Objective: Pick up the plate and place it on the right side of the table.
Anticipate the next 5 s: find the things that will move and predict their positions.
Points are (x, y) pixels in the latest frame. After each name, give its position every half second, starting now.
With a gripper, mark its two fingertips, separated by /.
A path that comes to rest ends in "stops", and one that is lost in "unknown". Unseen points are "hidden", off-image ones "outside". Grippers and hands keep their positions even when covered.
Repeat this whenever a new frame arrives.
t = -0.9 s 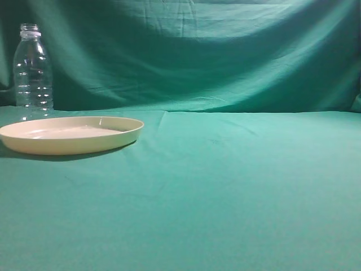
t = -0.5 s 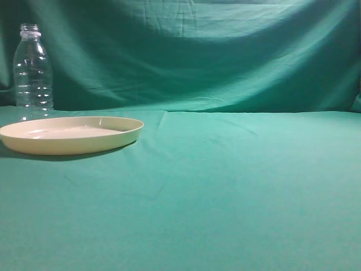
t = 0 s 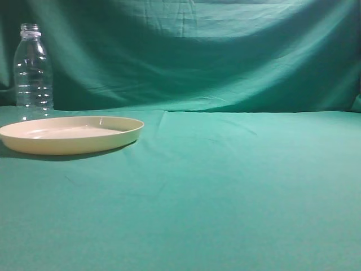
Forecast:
cream round plate: (72, 135) (72, 135) (72, 135) (72, 135) (72, 135) (72, 135) (72, 135) (74, 133) (125, 115) (258, 108) (328, 125)
black robot gripper: outside outside outside outside (169, 21)/(177, 24) (138, 99)/(155, 97) (120, 132)/(156, 128) (132, 125)/(151, 122) (175, 91)/(182, 88) (304, 81)/(307, 79) outside

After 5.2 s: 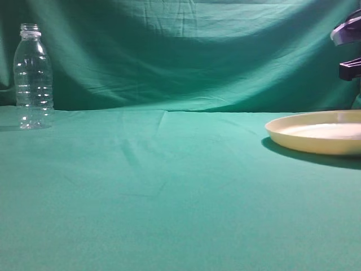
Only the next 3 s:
cream round plate: (337, 133) (341, 138) stops

